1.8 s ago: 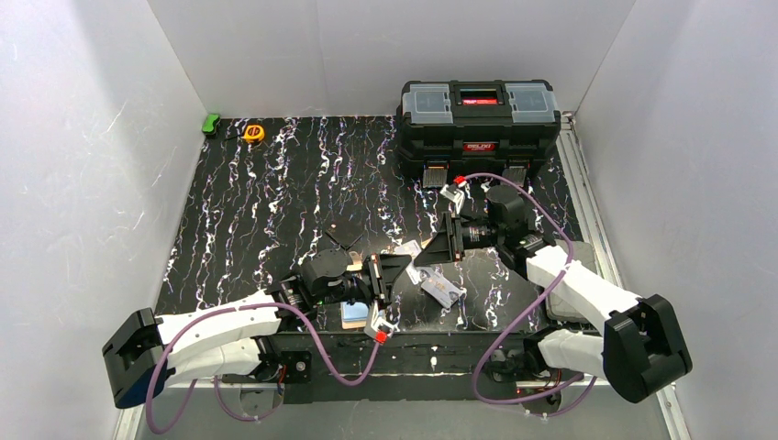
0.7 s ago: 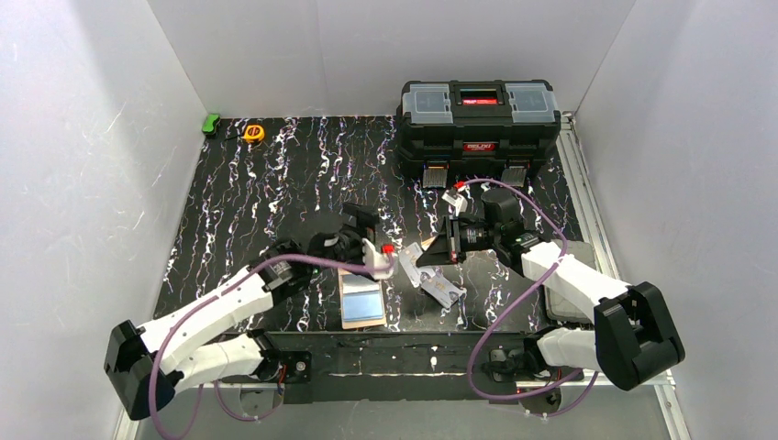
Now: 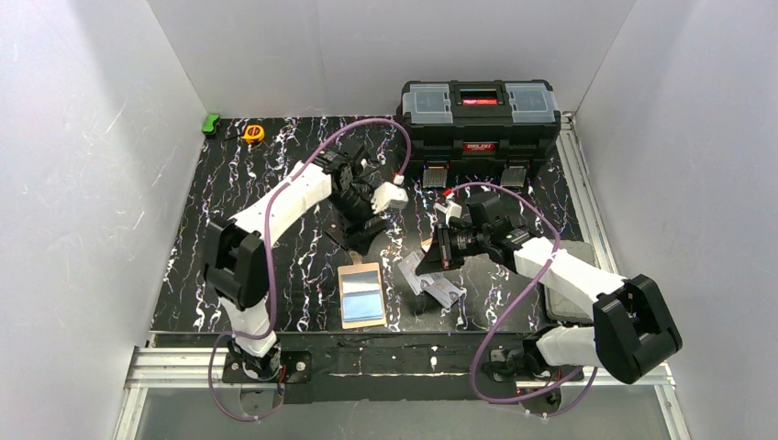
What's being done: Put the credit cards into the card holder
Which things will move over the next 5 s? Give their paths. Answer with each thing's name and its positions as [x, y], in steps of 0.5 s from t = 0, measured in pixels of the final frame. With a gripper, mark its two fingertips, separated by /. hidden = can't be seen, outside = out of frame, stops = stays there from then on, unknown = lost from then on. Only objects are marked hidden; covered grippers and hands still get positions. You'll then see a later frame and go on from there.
tan card holder with blue sleeves: [361, 295] [361, 295] [361, 295] [361, 295] [361, 293] [357, 288] [343, 284] stops
silver credit card: [416, 271] [419, 269] [423, 269] [427, 270] [428, 270] [427, 269] [418, 259] [404, 259] [395, 268] [387, 279] [384, 282]
left gripper: [384, 227]/[357, 253] [363, 242]/[332, 259] [366, 258]/[335, 271] [375, 270]/[346, 280] [368, 266]/[348, 273] [354, 261]/[344, 266] [332, 260]/[319, 262] [325, 271]/[311, 273] [330, 273]/[316, 280] [336, 274]/[321, 286] [339, 279]/[323, 291]
right gripper: [416, 270]/[417, 273] [419, 268]/[420, 272] [424, 268]/[425, 272] [428, 269]/[429, 272] [428, 269]/[430, 273] [427, 268]/[428, 271] [416, 258]/[418, 261] [402, 256]/[405, 260] [393, 267]/[396, 270] [384, 278]/[388, 280] [382, 281]/[386, 283]

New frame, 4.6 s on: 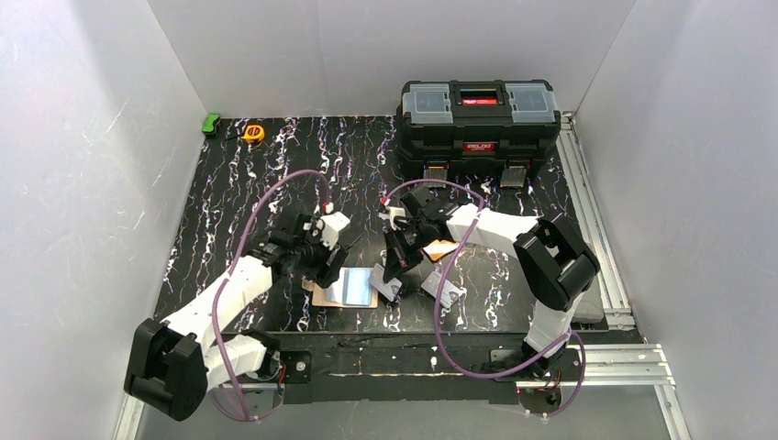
silver credit card: [385, 281] [384, 282] [383, 284] [382, 285] [380, 287] [375, 284] [371, 282] [365, 280] stops
left gripper: [337, 275]/[322, 287] [339, 279]/[323, 291] [342, 284]/[323, 296] [345, 288]/[324, 301] [348, 293]/[325, 305] [349, 288]/[323, 303] [351, 283]/[322, 301] [352, 274]/[325, 295] [346, 270]/[319, 294] stops
right gripper: [383, 280]/[387, 282] [382, 281]/[385, 283] [380, 282]/[384, 284] [379, 283]/[383, 286] [378, 284]/[381, 287] [373, 282]/[377, 284] [368, 279]/[372, 282] [363, 277]/[366, 279] stops

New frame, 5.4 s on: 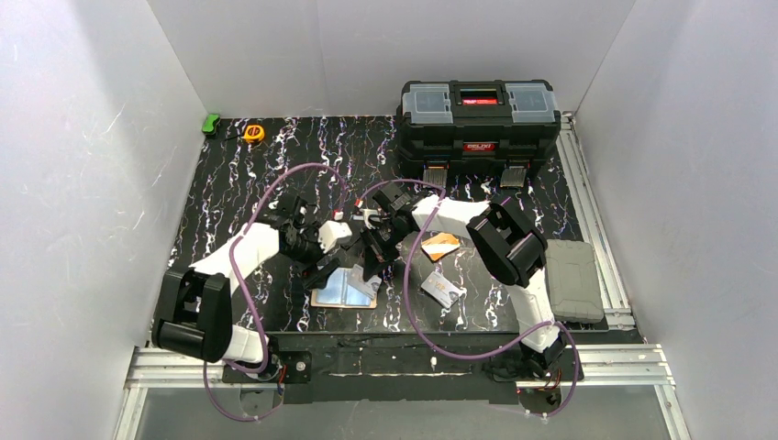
left gripper: [337, 267]/[309, 289] [331, 278]/[317, 281] [330, 276]/[319, 277] [329, 273]/[320, 274] [328, 270]/[322, 270] [323, 275]/[318, 275] [326, 279]/[321, 278] [329, 278]/[324, 277] [331, 274]/[326, 273] stops

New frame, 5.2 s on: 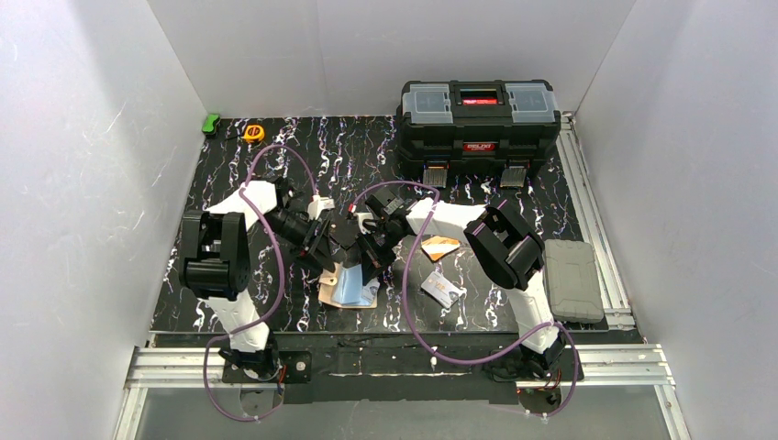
tan card holder with blue sleeves: [348, 286] [346, 286] [345, 285] [344, 285] [343, 285] [349, 268] [360, 240] [370, 212] [375, 195] [376, 189] [377, 185]
silver credit card: [361, 283] [361, 283] [357, 279] [353, 277] [349, 275] [356, 257] [369, 228] [382, 199] [387, 183] [382, 181] [381, 182]
left gripper: [334, 270]/[329, 270] [336, 270]/[331, 270] [333, 270]/[328, 270] [329, 272]/[324, 271] [325, 274]/[320, 273] [328, 260]/[323, 260] [335, 236]/[331, 238] [342, 213]/[339, 216] [346, 201]/[344, 206] [348, 197]/[346, 202] [349, 193]/[346, 198]
right gripper: [361, 282]/[365, 284] [361, 282]/[365, 284] [355, 275]/[359, 278] [351, 274]/[355, 277] [347, 274]/[350, 276] [354, 256]/[357, 259] [368, 227]/[370, 231] [382, 199]/[384, 204] [387, 183]/[388, 187] stops

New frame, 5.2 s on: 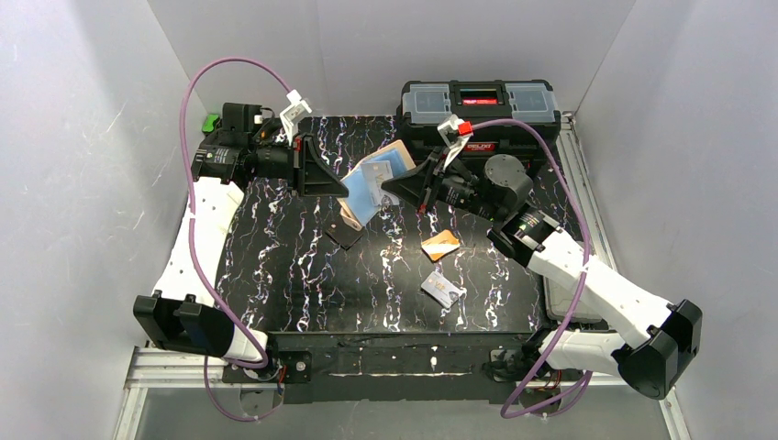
tan card holder with blue sleeves: [377, 184] [371, 216] [366, 249] [361, 280] [357, 285] [357, 286] [365, 282] [374, 281] [378, 280] [382, 279] [386, 275]
silver credit card: [381, 182] [382, 211] [383, 239] [383, 265] [372, 267] [370, 272] [379, 278] [386, 278] [387, 276] stops
left gripper: [349, 192]/[346, 197] [346, 219]/[343, 223] [343, 246]/[339, 249] [340, 272]/[335, 273] [335, 277]/[330, 278] [334, 279]/[329, 280] [343, 277]/[338, 278] [352, 276]/[347, 277] [355, 276]/[350, 276] [358, 276]/[353, 276] [361, 272]/[356, 273]
right gripper: [382, 184]/[383, 187] [382, 211]/[384, 215] [383, 239]/[385, 243] [382, 265]/[385, 269] [372, 266]/[374, 269] [368, 271]/[371, 273] [374, 277]/[377, 279] [380, 275]/[383, 278] [381, 273]/[384, 276] stops

